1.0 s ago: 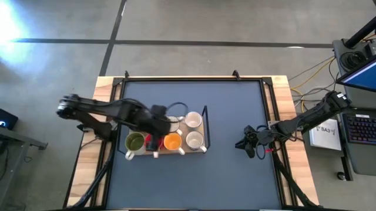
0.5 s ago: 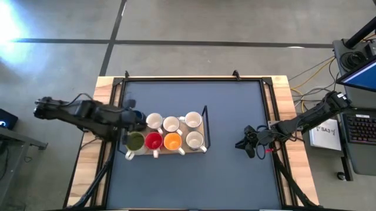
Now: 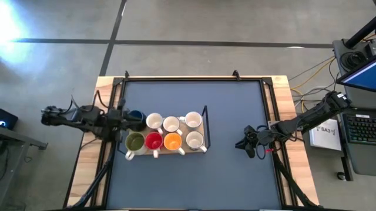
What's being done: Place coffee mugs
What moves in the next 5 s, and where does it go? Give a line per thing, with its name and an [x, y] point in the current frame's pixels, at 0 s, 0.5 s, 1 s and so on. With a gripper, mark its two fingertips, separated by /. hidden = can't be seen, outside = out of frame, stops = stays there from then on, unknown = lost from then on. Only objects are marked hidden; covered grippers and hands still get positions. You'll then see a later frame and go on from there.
robot's right gripper: [234, 147]/[234, 146] [234, 147]/[234, 146] [234, 147]/[234, 146] [234, 147]/[234, 146] [234, 147]/[234, 146] [234, 147]/[234, 146] [234, 147]/[234, 146] [234, 147]/[234, 146] [234, 144]/[234, 142] [240, 117]/[241, 116] [249, 103]/[249, 102]

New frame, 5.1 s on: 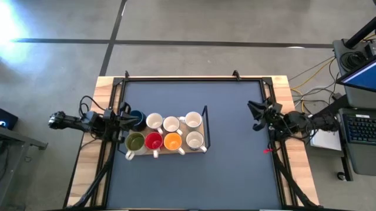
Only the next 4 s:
robot's right gripper: [249, 103]/[250, 102] [251, 96]/[252, 95] stops

